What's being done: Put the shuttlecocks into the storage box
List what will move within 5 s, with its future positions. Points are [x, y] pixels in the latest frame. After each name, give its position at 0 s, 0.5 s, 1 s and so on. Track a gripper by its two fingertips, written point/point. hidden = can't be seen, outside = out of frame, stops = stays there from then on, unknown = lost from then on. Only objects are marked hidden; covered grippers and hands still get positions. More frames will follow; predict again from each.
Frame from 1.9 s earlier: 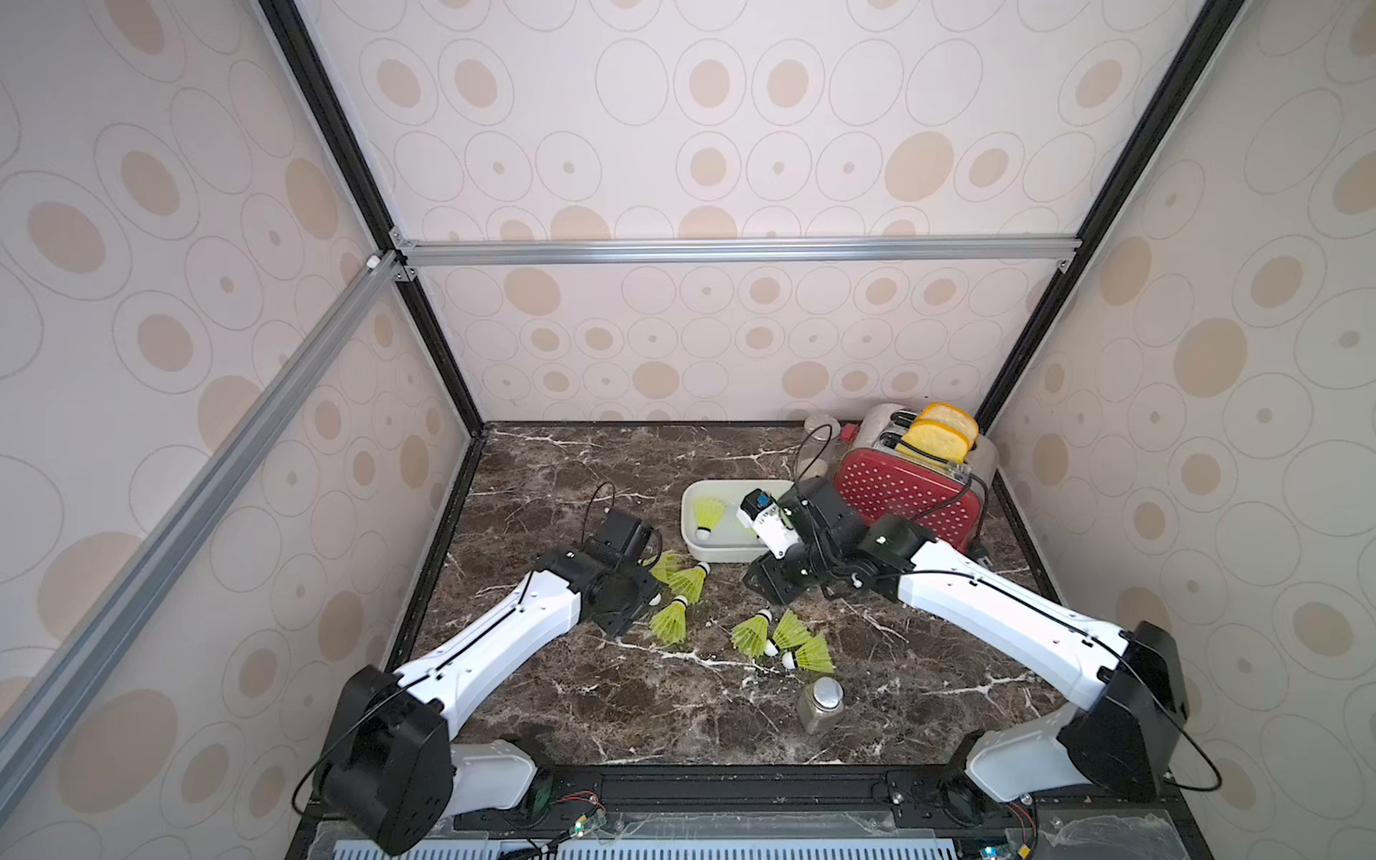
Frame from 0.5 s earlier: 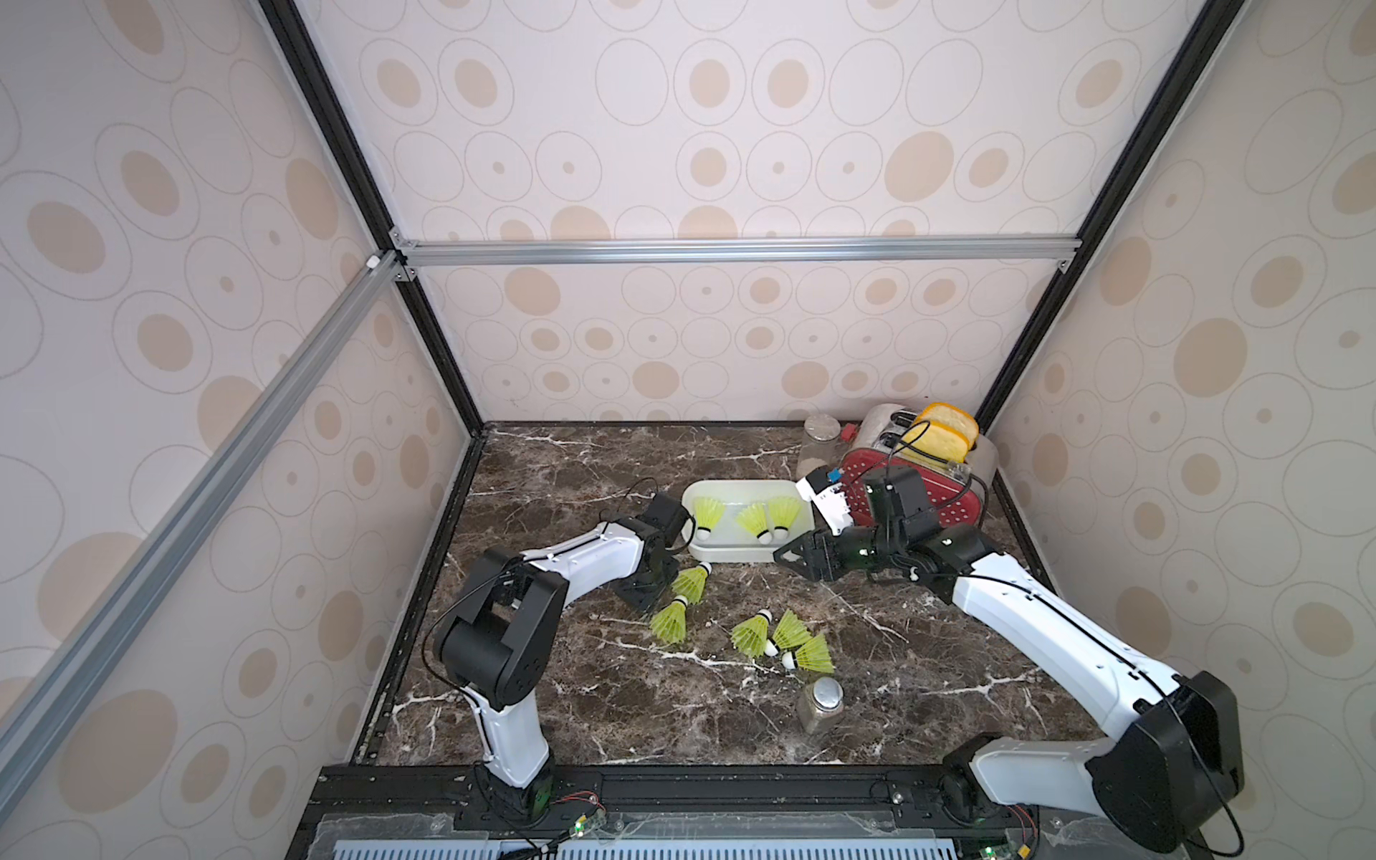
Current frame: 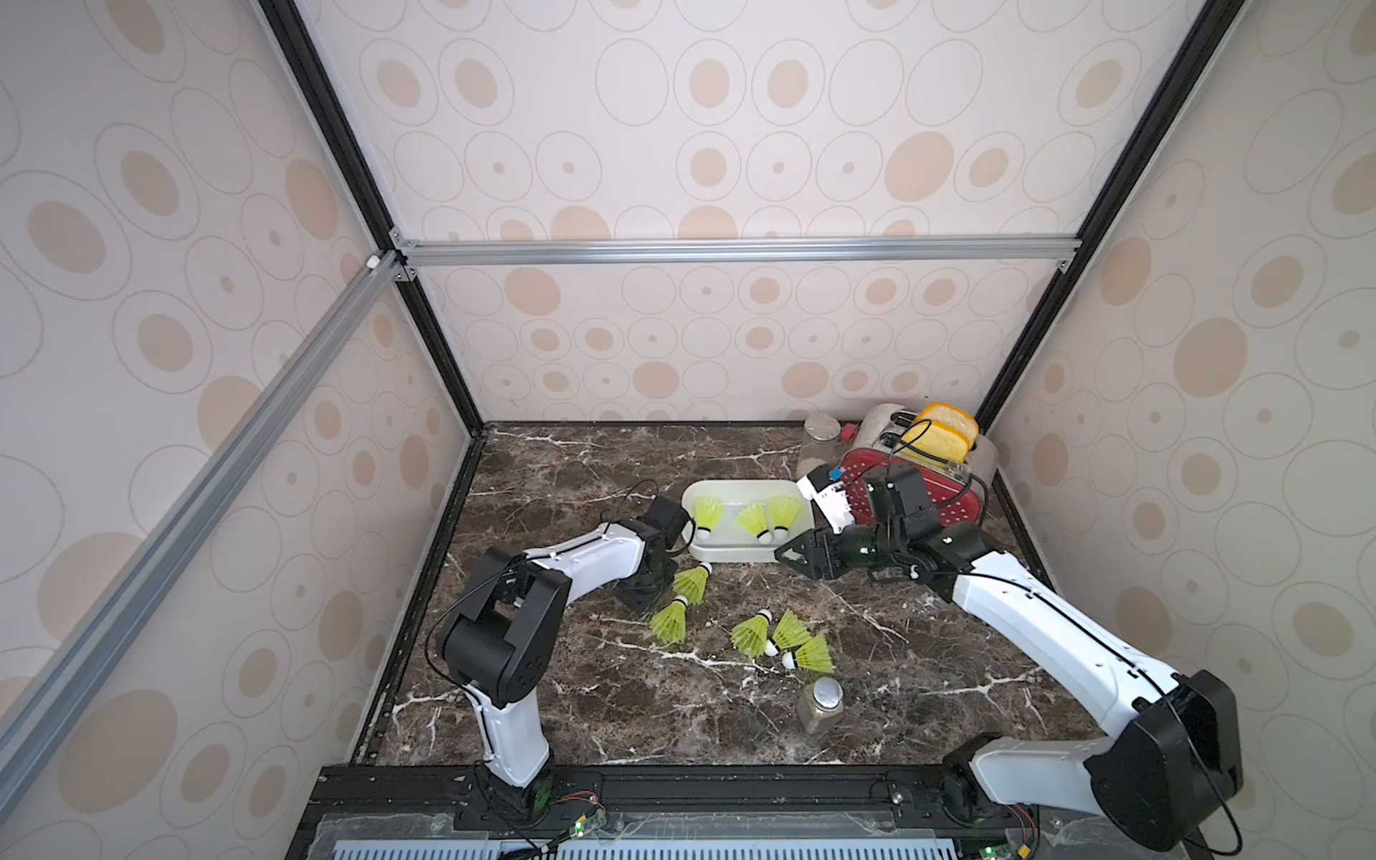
robot's left gripper: [645, 600]/[653, 589] [639, 585]/[651, 576] [671, 515]/[686, 510] [716, 519]/[730, 519] [723, 531]/[737, 531] [727, 537]/[740, 536] [725, 543]/[738, 542] [722, 540]/[735, 539] [714, 539]/[736, 538] [711, 539]/[736, 538] [711, 524]/[739, 521]
robot's right gripper: [777, 553]/[794, 546] [774, 544]/[791, 538] [776, 495]/[792, 497] [794, 490]/[812, 493] [799, 492]/[818, 496] [801, 493]/[820, 497] [799, 498]/[818, 502] stops

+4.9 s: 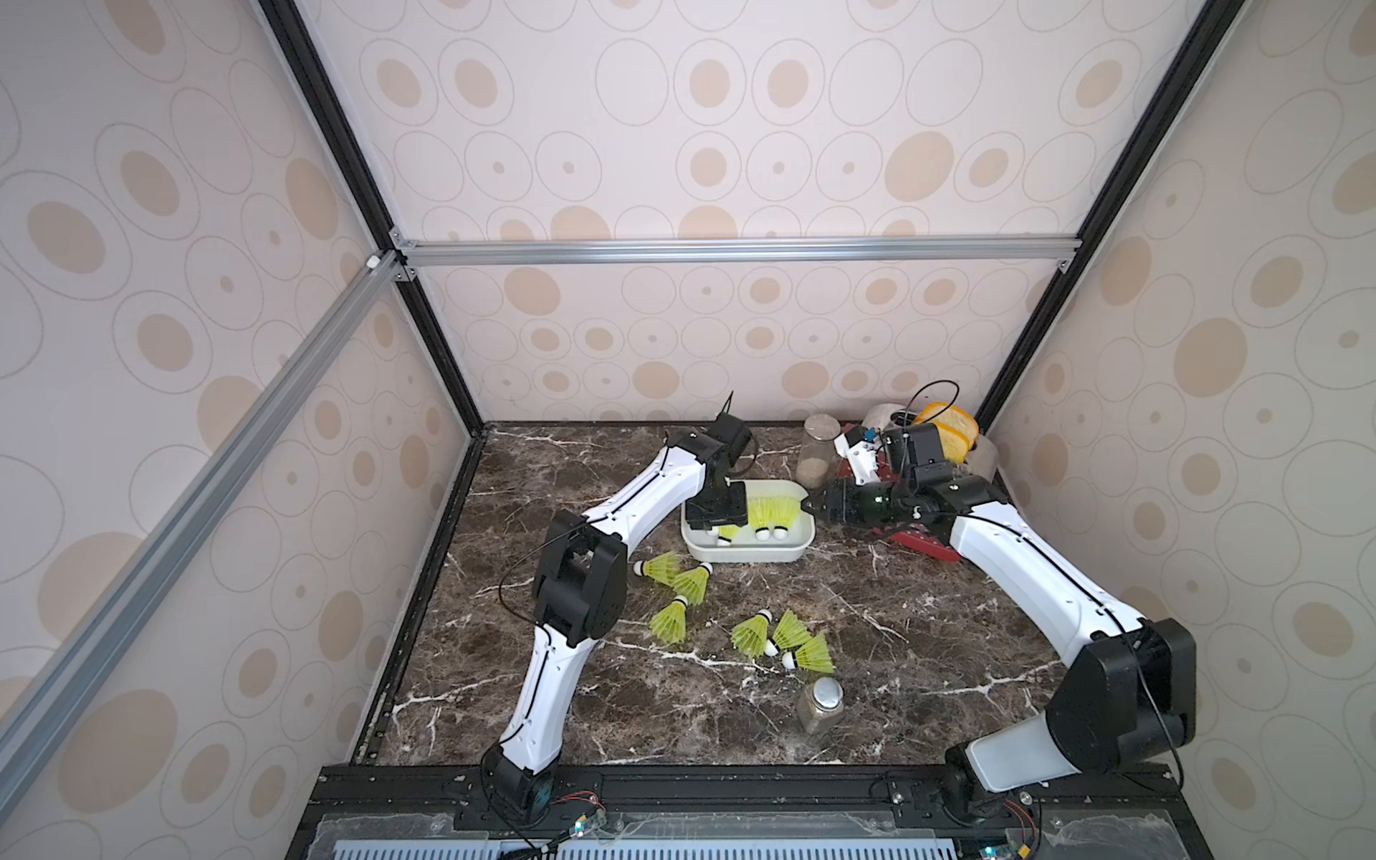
yellow shuttlecock: [753, 632] [753, 632] [753, 632] [753, 632] [753, 632] [753, 632] [740, 637] [728, 628] [720, 618] stops
robot's left gripper: [711, 525]/[740, 522] [695, 522]/[727, 518] [654, 573]/[686, 568] [633, 620]/[666, 617] [627, 646]/[657, 647] [626, 650]/[656, 652] [626, 650]/[656, 652] [625, 650]/[654, 652] [622, 652]/[652, 654] [630, 677]/[655, 674] [639, 681]/[659, 671]
robot's right gripper: [802, 505]/[822, 508] [788, 530]/[809, 526] [788, 574]/[804, 555] [792, 610]/[795, 578] [775, 623]/[766, 593] [773, 626]/[760, 599] [766, 640]/[752, 612] [760, 639]/[744, 606] [740, 627]/[727, 594] [734, 632]/[727, 606] [732, 626]/[728, 607]

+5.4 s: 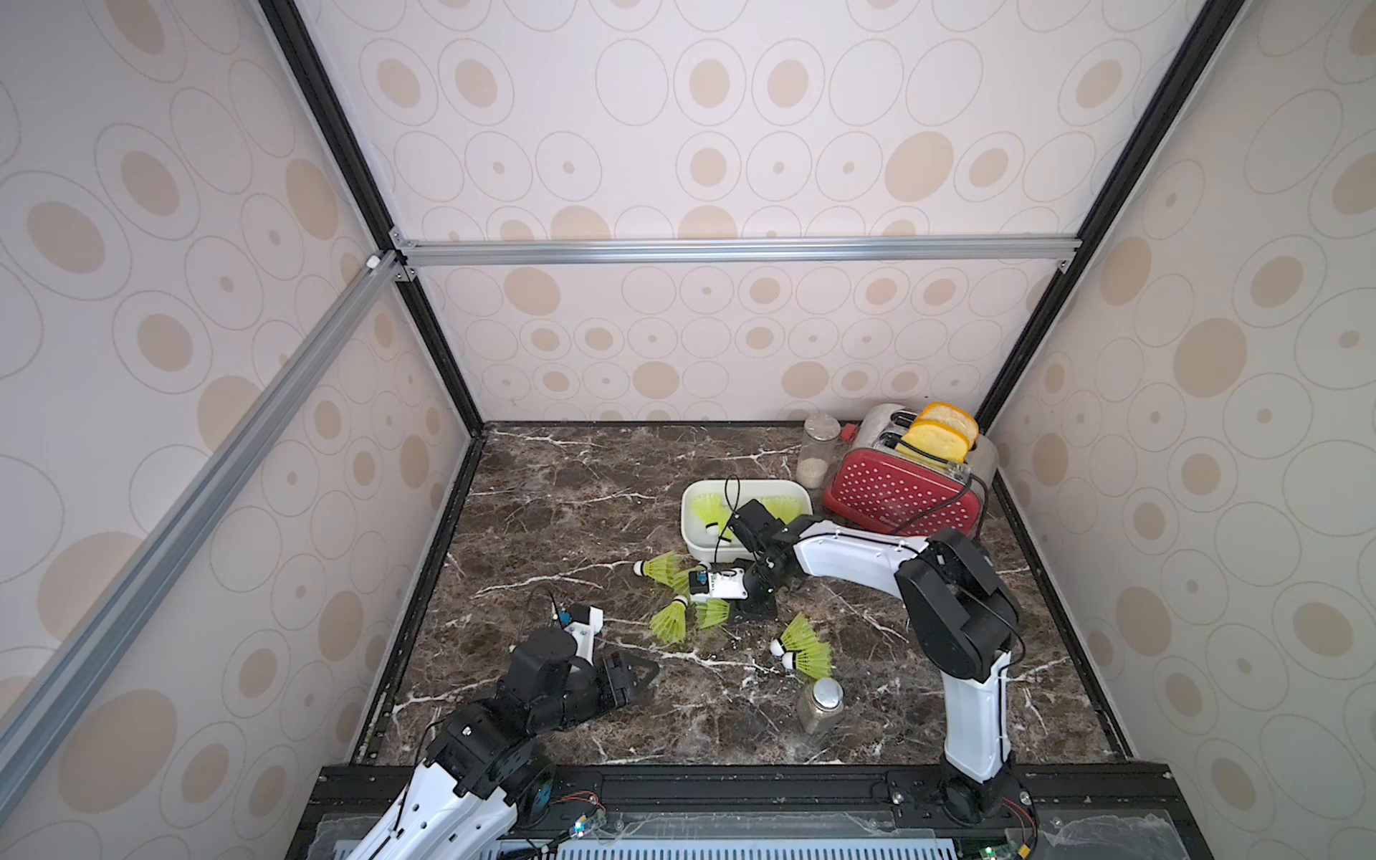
yellow shuttlecock: [714, 608] [722, 595] [740, 531] [758, 491] [766, 501] stops
robot's left gripper: [637, 679]/[657, 669] [640, 667]/[661, 658] [651, 629]/[674, 623] [661, 589]/[686, 586] [664, 588]/[690, 585] [679, 569]/[704, 565] [684, 564]/[709, 561] [692, 540]/[717, 536] stops
robot's right gripper: [730, 623]/[728, 607] [739, 616]/[739, 600] [741, 546]/[749, 532] [755, 506]/[770, 501] [767, 519]/[784, 517] [780, 528]/[797, 526] [784, 527]/[801, 526] [784, 530]/[802, 529] [782, 526]/[803, 525] [785, 521]/[809, 520] [788, 510]/[813, 509]

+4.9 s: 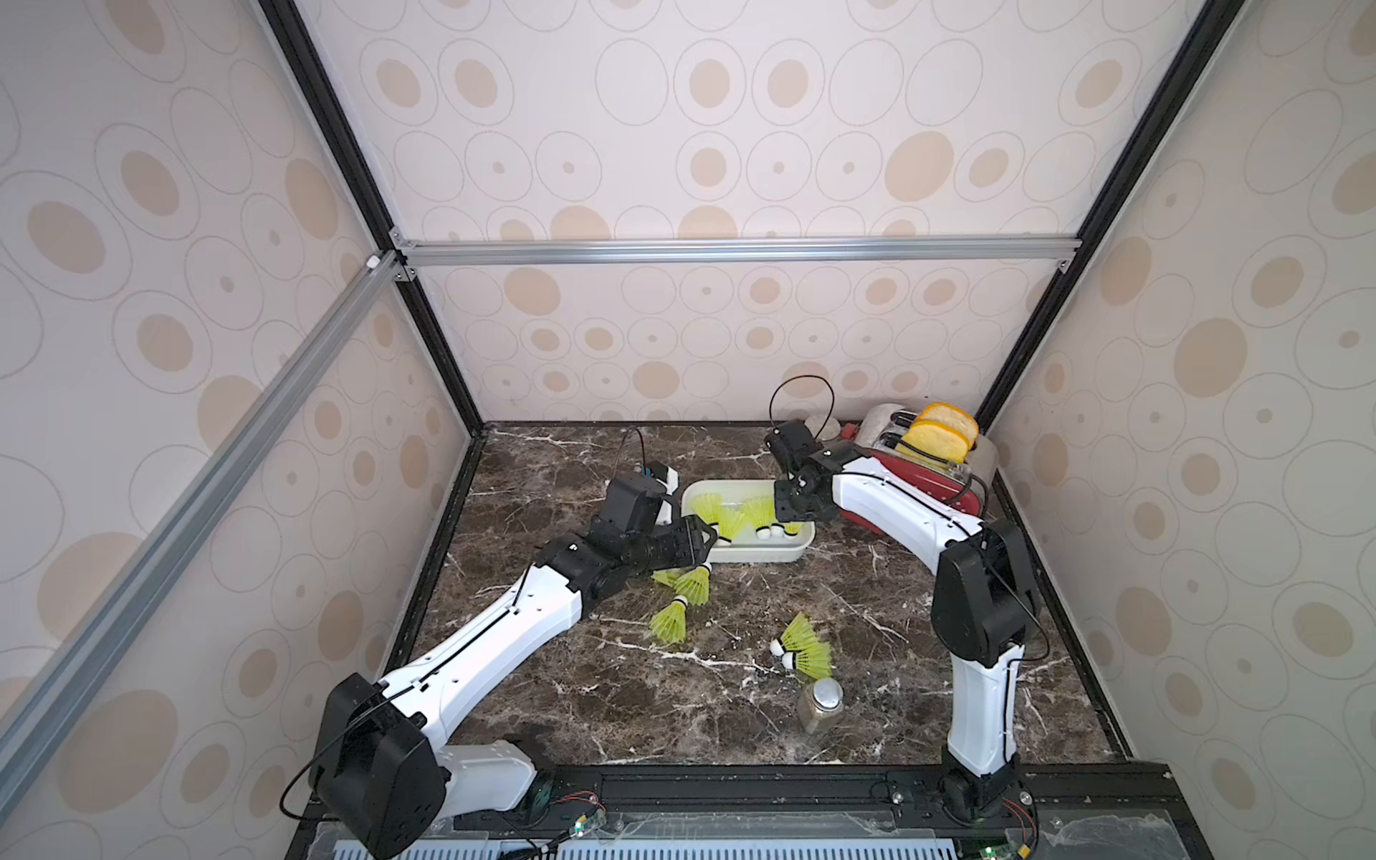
robot's left gripper: [692, 539]/[716, 536] [691, 541]/[716, 537] [684, 565]/[708, 563] [667, 614]/[691, 607] [650, 581]/[682, 580] [702, 603]/[731, 618] [746, 623]/[770, 645] [760, 627]/[778, 655] [768, 633]/[783, 659] [774, 636]/[786, 659] [783, 637]/[790, 651]
robot's right gripper: [787, 511]/[812, 510] [784, 501]/[809, 498] [783, 533]/[810, 525] [795, 581]/[823, 570] [813, 593]/[843, 580] [833, 599]/[865, 589] [850, 618]/[879, 613] [855, 624]/[884, 622] stops

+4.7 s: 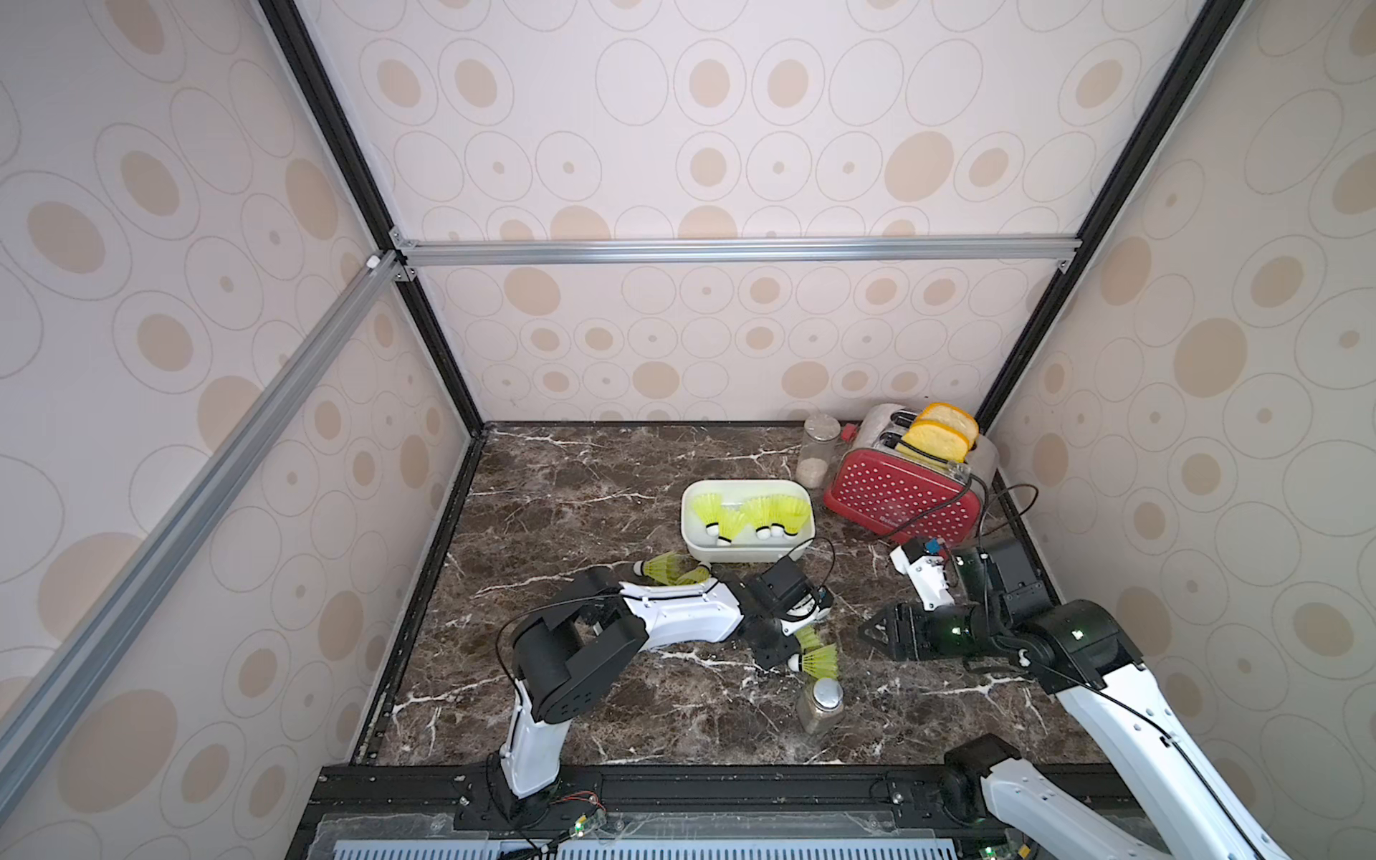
yellow shuttlecock: [800, 639] [802, 636] [804, 615] [770, 537] hidden hidden hidden hidden hidden [755, 542] [753, 544]
robot's left gripper: [778, 635]/[790, 656] [783, 637]/[791, 650] [787, 617]/[797, 630] [770, 542]/[783, 549] [755, 502]/[769, 503] [766, 518]/[778, 515] [764, 524]/[776, 520] [764, 532]/[779, 528] [761, 541]/[784, 534] [753, 532]/[782, 526] [751, 526]/[781, 519]
robot's right gripper: [861, 631]/[891, 630] [861, 630]/[891, 630] [856, 603]/[886, 603] [849, 540]/[878, 542] [835, 522]/[862, 527] [821, 513]/[847, 517] stops

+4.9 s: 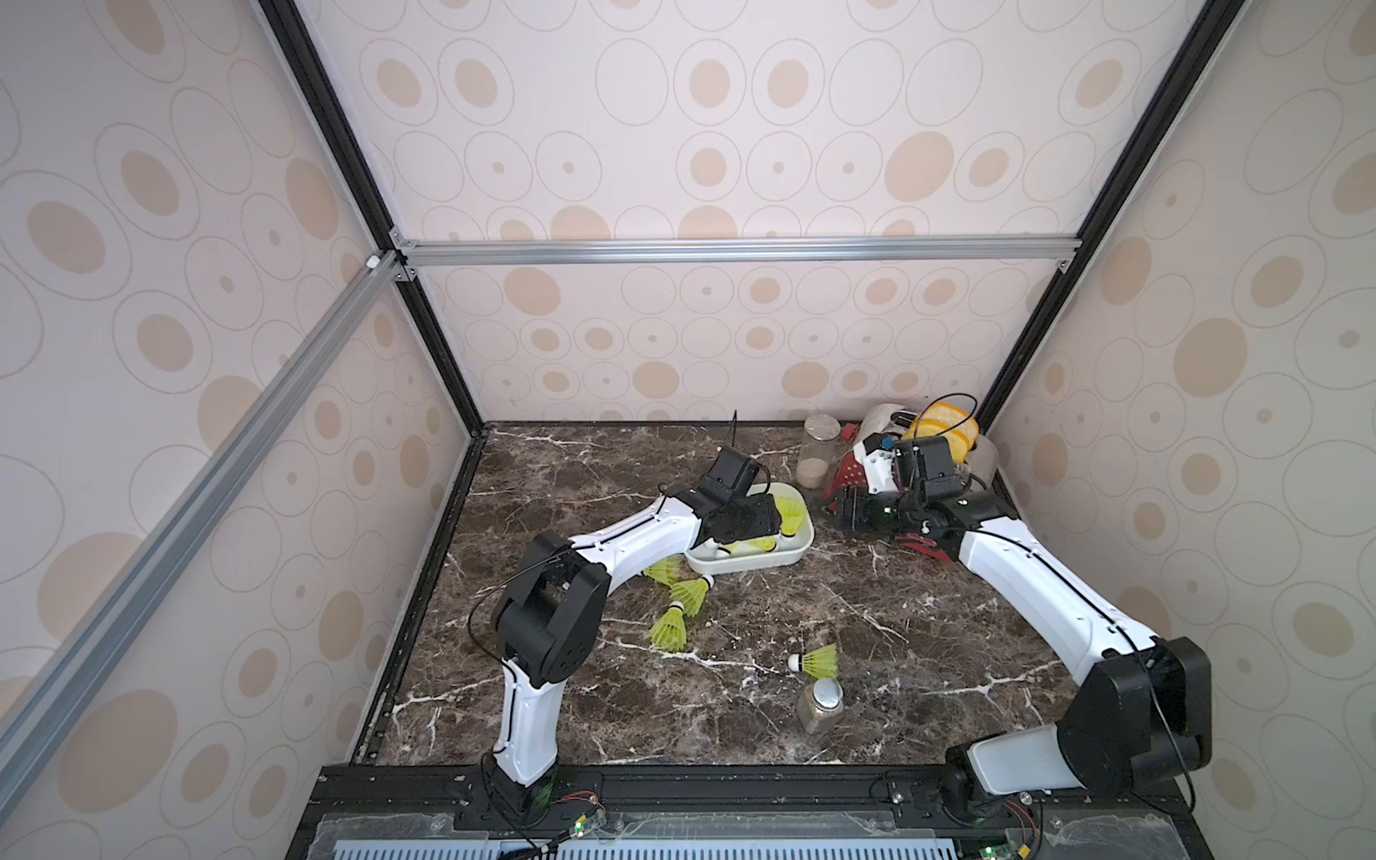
robot's left gripper: [752, 526]/[782, 520] [751, 519]/[778, 513] [753, 542]/[767, 537] [759, 542]/[760, 542] [766, 526]/[767, 526] [762, 536]/[763, 536] [770, 524]/[771, 525] [751, 522]/[775, 529] [728, 506]/[756, 508] [674, 544]/[703, 540] [632, 577]/[662, 572]
robot's right gripper: [819, 508]/[846, 512] [824, 511]/[851, 513] [827, 514]/[855, 515] [827, 514]/[854, 515] [827, 514]/[854, 515] [826, 517]/[854, 517] [824, 522]/[852, 523] [818, 533]/[845, 531] [813, 531]/[841, 521] [802, 542]/[825, 522] [757, 536]/[777, 516]

